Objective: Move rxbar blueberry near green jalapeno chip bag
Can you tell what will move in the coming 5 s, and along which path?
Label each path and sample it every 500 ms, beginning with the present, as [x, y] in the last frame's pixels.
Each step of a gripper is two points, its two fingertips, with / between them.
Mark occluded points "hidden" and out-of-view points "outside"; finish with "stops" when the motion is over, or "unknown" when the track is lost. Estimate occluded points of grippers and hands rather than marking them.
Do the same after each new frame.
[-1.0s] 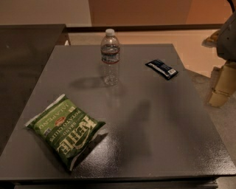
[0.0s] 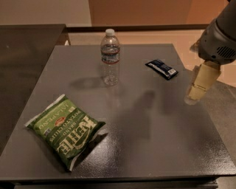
dark blue snack bar: [162, 69] [162, 69] [162, 69] [162, 69] [162, 69] [162, 69] [162, 69] [161, 70] [159, 72] [156, 74] [152, 76]
robot gripper with tan fingers: [190, 102]/[192, 49] [176, 95]/[186, 52] [167, 88]/[184, 54] [163, 86]/[180, 55] [158, 85]/[176, 56] [156, 83]/[174, 58] [158, 79]/[170, 63] [160, 76]/[166, 68] [160, 76]/[165, 69] [158, 77]/[162, 70] [154, 79]/[158, 72]

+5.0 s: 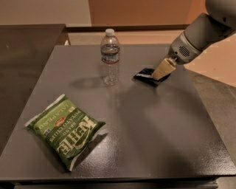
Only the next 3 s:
dark blue snack bar: [152, 76] [141, 82] [131, 90] [122, 100] [115, 108] [117, 111] [124, 120]
robot gripper with tan fingers: [154, 79]/[158, 72] [145, 81]/[148, 76] [135, 88]/[138, 83] [126, 98]/[129, 92] [120, 106]/[122, 99] [119, 110]/[123, 96] [117, 121]/[125, 84]

